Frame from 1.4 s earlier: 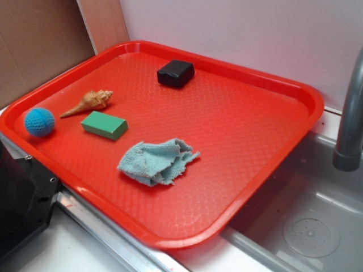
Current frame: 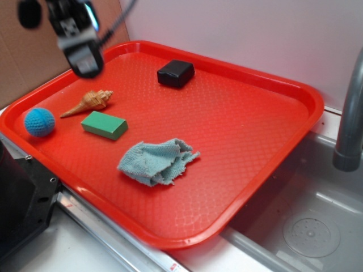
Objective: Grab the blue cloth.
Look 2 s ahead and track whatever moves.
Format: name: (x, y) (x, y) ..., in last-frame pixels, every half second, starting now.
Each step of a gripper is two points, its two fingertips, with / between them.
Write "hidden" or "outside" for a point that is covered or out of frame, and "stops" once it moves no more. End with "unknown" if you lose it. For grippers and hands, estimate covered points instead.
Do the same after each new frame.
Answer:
light blue cloth: (157, 162) (157, 162) (156, 162) (162, 161) (147, 132)
robot's right gripper: (97, 32)/(100, 60) (142, 82)/(143, 116) (150, 131)/(152, 167) (160, 158)/(163, 187) (148, 149)/(151, 162)

